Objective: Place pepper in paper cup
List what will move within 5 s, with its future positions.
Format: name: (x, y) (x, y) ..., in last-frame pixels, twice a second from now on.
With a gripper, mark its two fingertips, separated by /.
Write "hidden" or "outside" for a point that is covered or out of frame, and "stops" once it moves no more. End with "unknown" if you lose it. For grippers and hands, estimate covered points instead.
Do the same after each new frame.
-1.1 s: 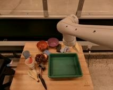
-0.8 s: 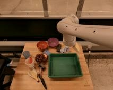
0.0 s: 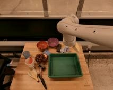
robot's right gripper: (65, 49)/(80, 52) (65, 49)/(80, 52) (65, 49)/(80, 51) (58, 46)/(72, 47) (44, 47)/(57, 45) (35, 49)/(48, 46) (33, 51)/(46, 47) (27, 55)/(39, 51) (23, 58)/(35, 54) (22, 60)/(34, 56) (27, 59)/(31, 57)

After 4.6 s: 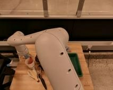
red chili pepper: (31, 60) (30, 61) (29, 57) (28, 53) (27, 49) (27, 48) (27, 49) (28, 52) (29, 56) (30, 59) (30, 61)
robot's right gripper: (23, 60)/(34, 56) (28, 58)/(31, 57) (29, 56)/(29, 55) (27, 50)/(28, 49) (27, 44)/(28, 44) (27, 42)/(28, 42) (27, 44)/(28, 44) (28, 47)/(29, 47) (30, 52)/(31, 52) (28, 57)/(34, 55) (23, 57)/(36, 53)

